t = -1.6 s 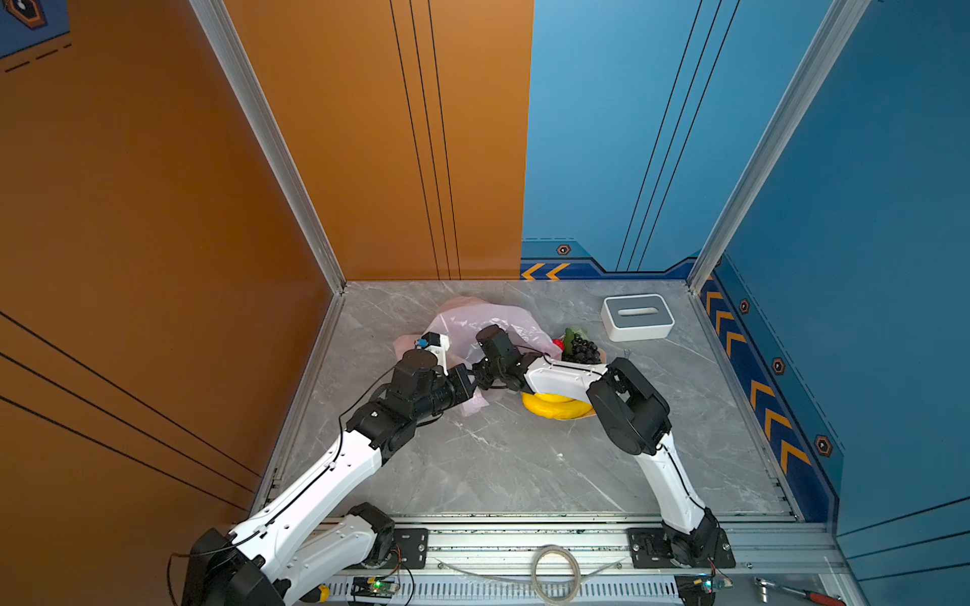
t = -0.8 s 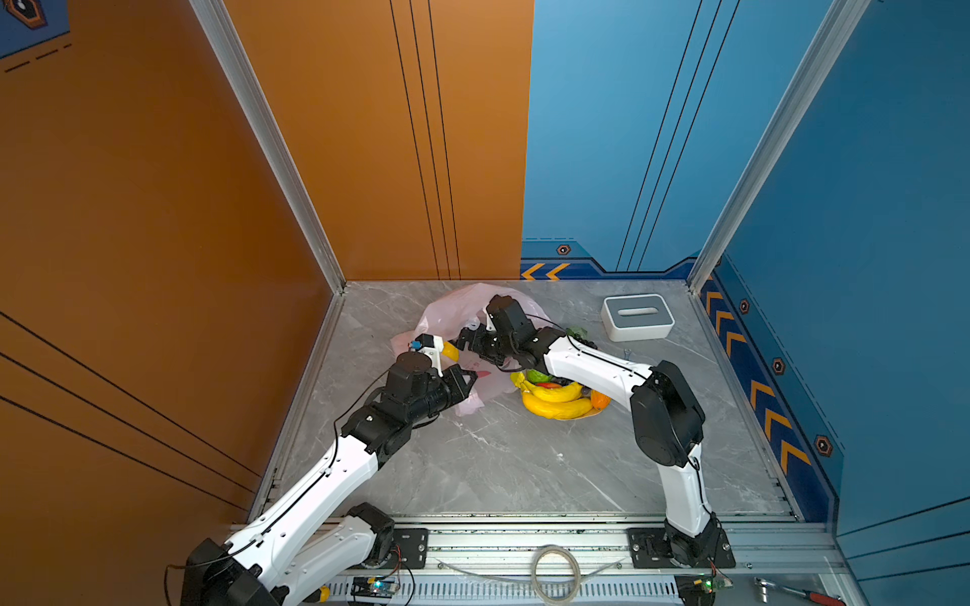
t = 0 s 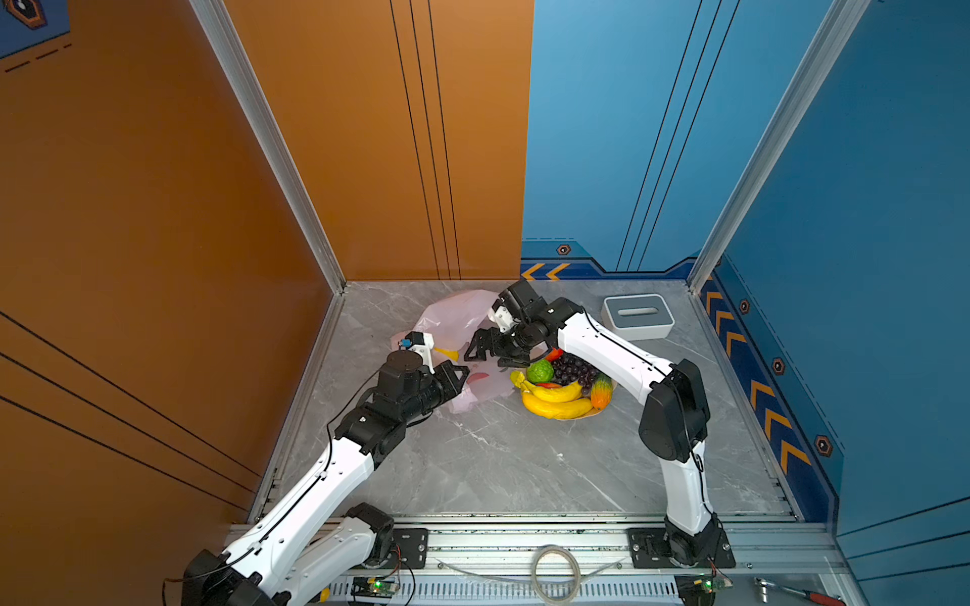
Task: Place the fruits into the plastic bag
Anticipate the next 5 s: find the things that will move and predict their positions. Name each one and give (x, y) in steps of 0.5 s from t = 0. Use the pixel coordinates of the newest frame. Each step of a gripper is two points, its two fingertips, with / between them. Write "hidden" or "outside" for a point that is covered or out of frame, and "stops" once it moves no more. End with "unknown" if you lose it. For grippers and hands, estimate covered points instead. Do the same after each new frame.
robot's right gripper: (467, 359)/(497, 365) (478, 378)/(509, 378) (509, 384)/(541, 376) (542, 396)/(577, 373) (578, 369)/(615, 363) (569, 359)/(603, 360) (569, 361)/(602, 362) (569, 363)/(600, 365) (575, 363)/(594, 364) stops

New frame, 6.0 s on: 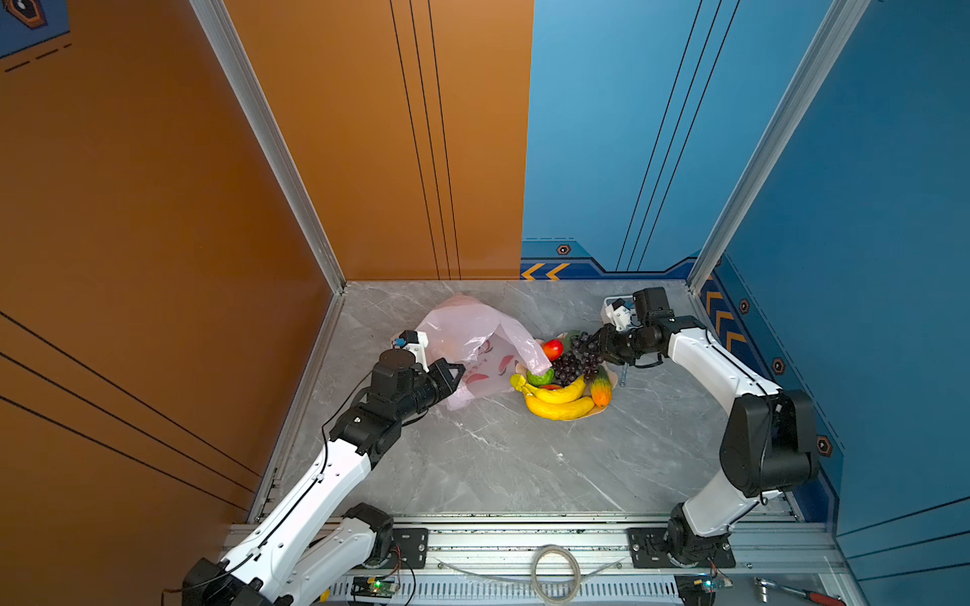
dark grape bunch: (584, 350) (589, 332) (576, 316) (552, 326) (529, 352) (506, 378) (491, 370) (487, 358) (490, 355) (482, 358) (470, 361)
robot's right gripper: (583, 349)/(592, 353) (585, 332)/(593, 337) (577, 308)/(584, 311) (535, 333)/(541, 335) (506, 370)/(513, 371) (497, 381)/(505, 382) (483, 369)/(491, 371) (477, 346)/(486, 350) (479, 337)/(489, 340) (475, 343)/(486, 342) (462, 337)/(489, 335)

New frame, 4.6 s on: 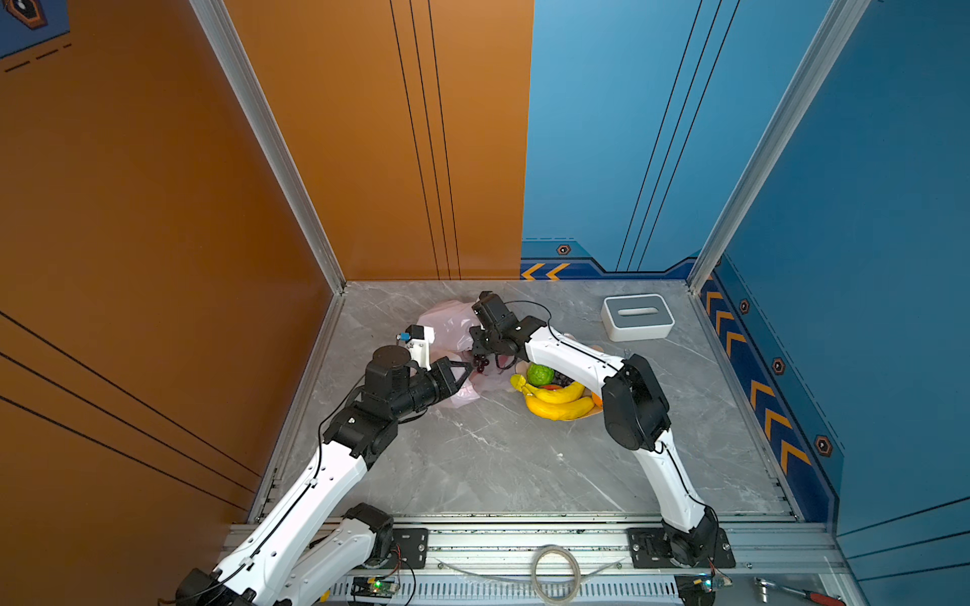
robot's right gripper: (470, 340)/(485, 339) (461, 337)/(490, 335) (461, 335)/(489, 334) (463, 329)/(487, 337) (466, 339)/(487, 353) (489, 352)/(513, 365) (535, 342)/(561, 353) (585, 346)/(626, 346) (591, 367)/(633, 363) (587, 388)/(624, 379) (589, 395)/(621, 384)

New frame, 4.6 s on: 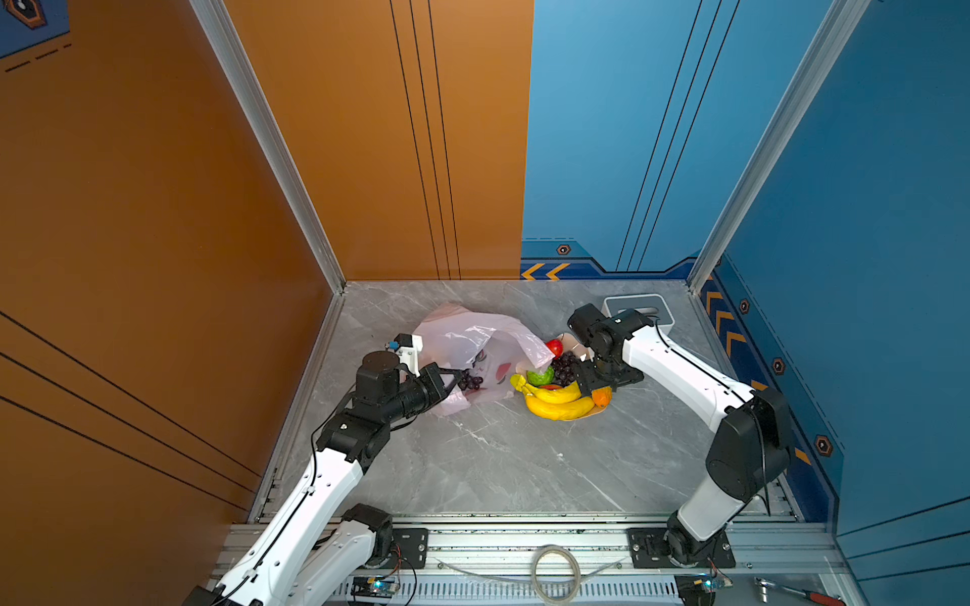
green and orange mango: (600, 388) (600, 388) (601, 387) (602, 386) (603, 382) (607, 367) (587, 348) (556, 350) (515, 373) (493, 376) (490, 375)
robot's right gripper: (588, 391)/(624, 380) (589, 395)/(620, 384) (590, 393)/(616, 384) (595, 391)/(611, 386) (597, 389)/(611, 384) (600, 370)/(615, 366) (587, 348)/(601, 347) (555, 348)/(564, 352) (510, 375)/(518, 379) (489, 377)/(498, 381) (488, 383)/(498, 386)

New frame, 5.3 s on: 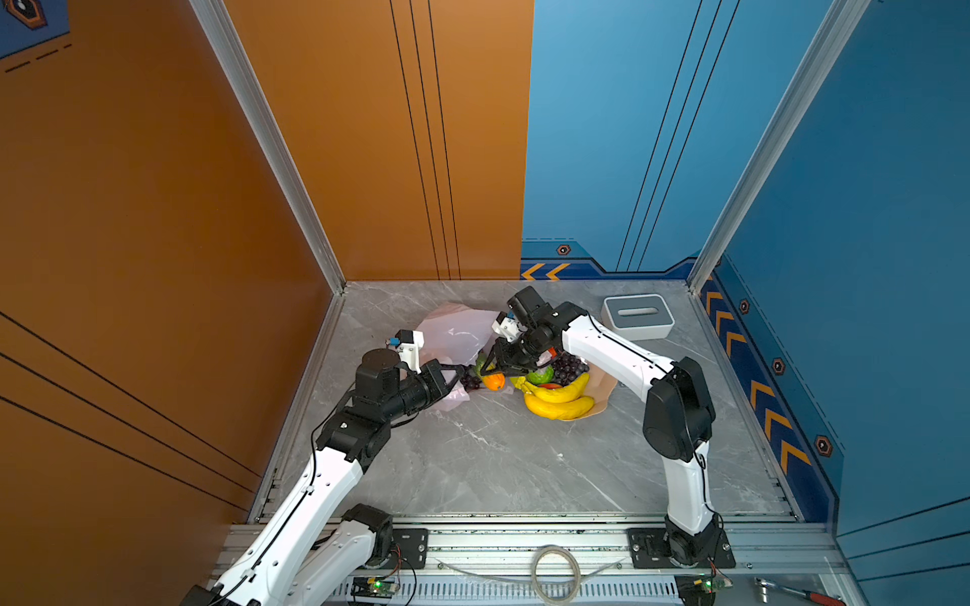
robot's right gripper: (485, 373)/(496, 375) (488, 356)/(500, 358) (493, 348)/(505, 350) (484, 343)/(496, 343) (486, 359)/(499, 358) (484, 359)/(501, 356) (480, 360)/(502, 357) (460, 348)/(489, 345) (470, 360)/(497, 360) (505, 372)/(532, 375) (537, 390)/(573, 378)

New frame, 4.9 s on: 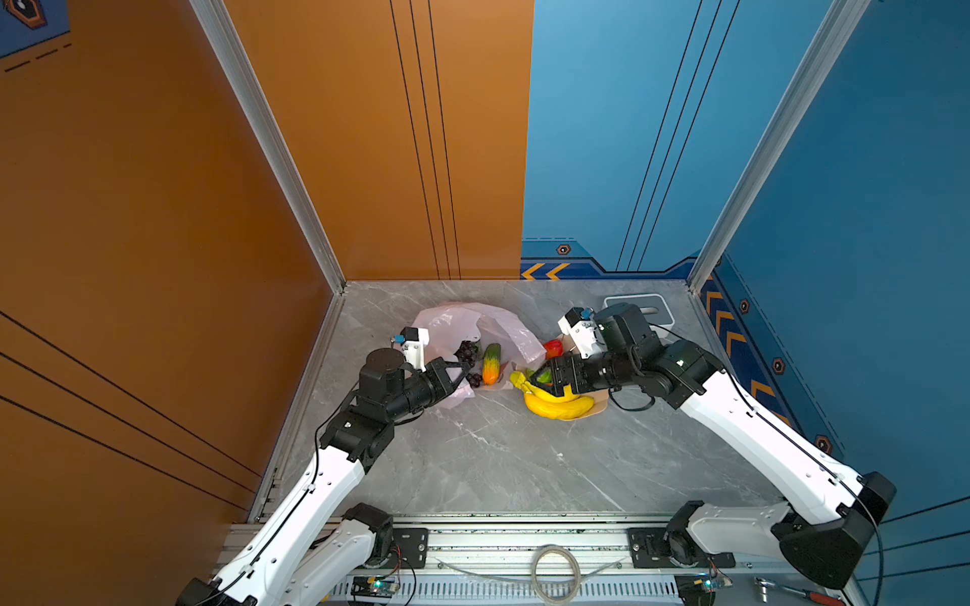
robot's right gripper: (533, 381)/(565, 376) (539, 399)/(575, 376) (522, 406)/(552, 376) (521, 408)/(547, 379) (533, 403)/(554, 379) (534, 405)/(555, 381) (538, 401)/(551, 386) (534, 400)/(554, 379) (528, 393)/(551, 374) (530, 394)/(542, 385) (530, 390)/(538, 384)

